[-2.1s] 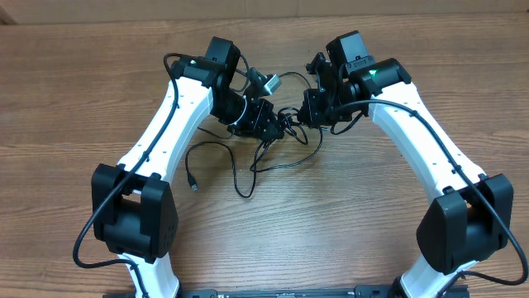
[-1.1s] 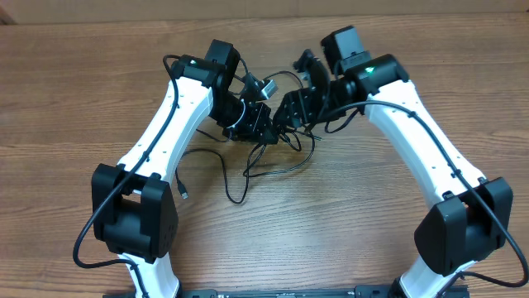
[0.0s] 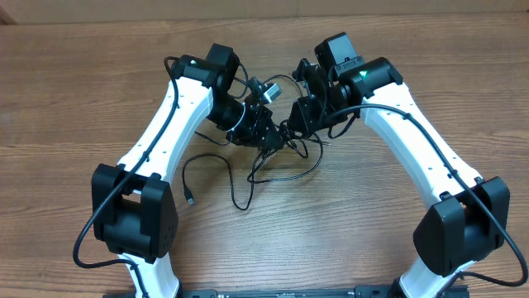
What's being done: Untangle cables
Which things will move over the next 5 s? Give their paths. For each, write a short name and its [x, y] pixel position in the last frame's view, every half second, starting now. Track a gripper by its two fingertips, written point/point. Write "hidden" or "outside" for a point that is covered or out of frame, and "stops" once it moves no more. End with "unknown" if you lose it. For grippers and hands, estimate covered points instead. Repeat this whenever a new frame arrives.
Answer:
tangled black cables: [265, 149] [265, 149] [263, 142] [255, 137] [248, 132] [262, 126] [277, 119] [285, 114] [266, 114] [248, 123] [247, 138]
robot's left gripper: [282, 146]/[282, 146] [284, 145]/[284, 145] [268, 147]/[268, 147] [235, 142]/[235, 142] [254, 138]/[254, 138] [295, 107]/[295, 107] [299, 100]/[299, 100] [252, 93]/[252, 93] [211, 105]/[211, 105] [207, 106]/[207, 106] [238, 112]/[238, 112]
robot's right gripper: [292, 125]/[302, 122] [300, 126]/[300, 126] [310, 108]/[310, 108] [351, 83]/[351, 83] [346, 79]/[363, 88] [327, 99]/[352, 110] [314, 105]/[337, 113] [336, 106]/[360, 118] [343, 102]/[368, 119] [334, 92]/[365, 114] [312, 90]/[335, 102]

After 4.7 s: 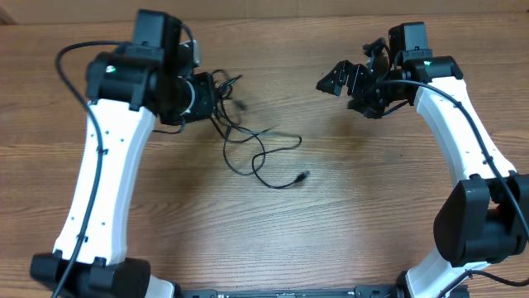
tangled black cables: [241, 127] [265, 138] [275, 141] [269, 142] [267, 143] [262, 144] [262, 146] [266, 148] [269, 150] [271, 150] [281, 150]
robot's left gripper: [212, 108]/[213, 108] [264, 109]/[264, 109] [269, 105]/[269, 105] [266, 112]/[266, 112] [270, 118]/[270, 118] [259, 120]/[260, 120] [266, 117]/[266, 117] [270, 114]/[271, 114] [268, 107]/[268, 107] [265, 104]/[265, 104] [248, 113]/[248, 113]
robot's right gripper: [320, 87]/[347, 103] [311, 91]/[334, 102] [304, 93]/[327, 103] [282, 103]/[300, 99] [279, 102]/[284, 100] [282, 92]/[296, 92] [283, 93]/[303, 105] [286, 112]/[296, 117] [289, 119]/[295, 123] [291, 129]/[295, 131] [326, 132]/[326, 132]

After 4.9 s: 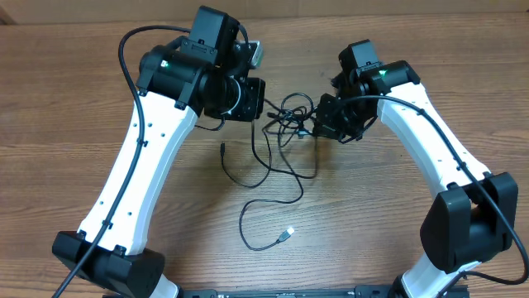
tangled black cables: [279, 151] [258, 151] [237, 152] [278, 149] [282, 151] [264, 155] [265, 153] [263, 151] [271, 142] [240, 149] [249, 147]
robot's left gripper: [258, 109]/[258, 109] [202, 117]/[202, 117] [221, 103]/[221, 103] [289, 113]/[289, 114] [285, 112]/[285, 112] [276, 110]/[277, 110] [277, 111]/[277, 111] [272, 113]/[272, 113] [220, 117]/[220, 117] [199, 117]/[199, 117] [257, 109]/[257, 109]
robot's right gripper: [317, 133]/[317, 133] [350, 126]/[352, 127] [329, 110]/[344, 120] [301, 103]/[325, 115] [309, 115]/[314, 117] [284, 124]/[297, 128] [286, 126]/[293, 128] [293, 127]/[293, 127] [304, 99]/[304, 99] [327, 62]/[327, 62] [315, 83]/[338, 89]

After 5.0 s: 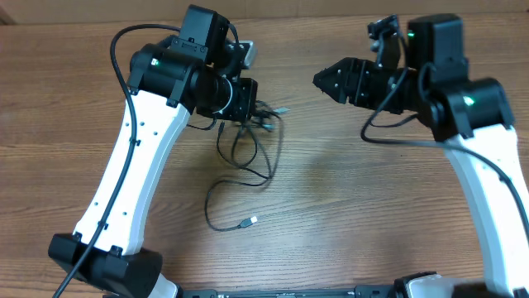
tangled black cables: [248, 147] [256, 150] [262, 153] [267, 144] [273, 134] [279, 127] [280, 122] [287, 128] [291, 135] [280, 140] [271, 139]
robot's left gripper: [254, 109]/[254, 109] [262, 113]/[262, 113] [270, 116]/[270, 116] [266, 117]/[266, 118] [208, 121]/[209, 121] [201, 120]/[204, 119] [204, 117]/[230, 113] [245, 110]/[271, 112] [234, 108]/[268, 108] [243, 112]/[269, 113] [259, 115]/[260, 115]
robot's right gripper: [317, 82]/[338, 87] [294, 109]/[313, 114] [278, 123]/[293, 124] [287, 126]/[287, 126] [295, 97]/[295, 97] [295, 83]/[295, 83] [286, 85]/[286, 85] [305, 89]/[305, 89] [289, 107]/[289, 107] [277, 111]/[277, 111] [282, 107]/[283, 107]

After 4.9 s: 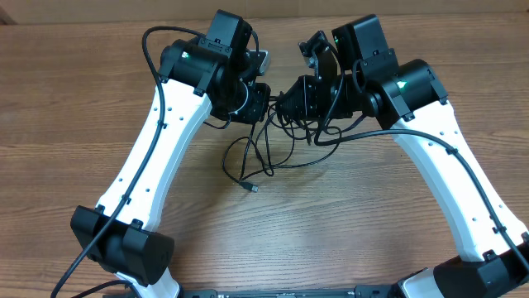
tangled black cables: [275, 139] [252, 139] [258, 139] [260, 141] [262, 140] [272, 135] [256, 139] [240, 152] [248, 151] [259, 142] [250, 142]
robot's left gripper: [260, 115]/[261, 115] [246, 115]/[247, 115] [264, 112]/[264, 112] [270, 114]/[271, 114] [235, 123]/[235, 123] [230, 121]/[230, 121] [222, 119]/[222, 118] [220, 118]/[220, 118] [251, 102]/[251, 102] [258, 104]/[258, 104] [228, 111]/[228, 111]
robot's right gripper: [280, 108]/[281, 108] [303, 100]/[319, 102] [296, 103]/[312, 106] [288, 113]/[292, 113] [298, 107]/[298, 107] [316, 104]/[319, 105] [298, 102]/[298, 102] [289, 103]/[295, 104] [298, 98]/[333, 108] [295, 97]/[330, 106] [277, 96]/[305, 105]

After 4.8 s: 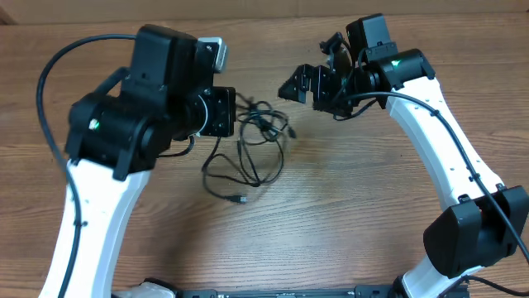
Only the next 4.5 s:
tangled black cables: [250, 142] [250, 140] [250, 138] [253, 135] [272, 124] [268, 125] [269, 127] [280, 131] [292, 131] [296, 130]
robot's left gripper: [230, 108]/[230, 108] [248, 103]/[248, 103] [253, 100]/[253, 100] [233, 109]/[234, 109] [215, 110]/[215, 110] [212, 109]/[218, 109] [211, 110]/[219, 108] [218, 113]/[225, 112] [217, 112]/[227, 111] [198, 116]/[246, 108]
robot's right gripper: [281, 95]/[312, 105] [271, 105]/[301, 111] [278, 113]/[312, 119] [295, 115]/[332, 124] [318, 102]/[353, 119] [286, 107]/[305, 112] [257, 148]/[257, 148] [261, 129]/[295, 127] [307, 94]/[341, 103] [300, 100]/[329, 107]

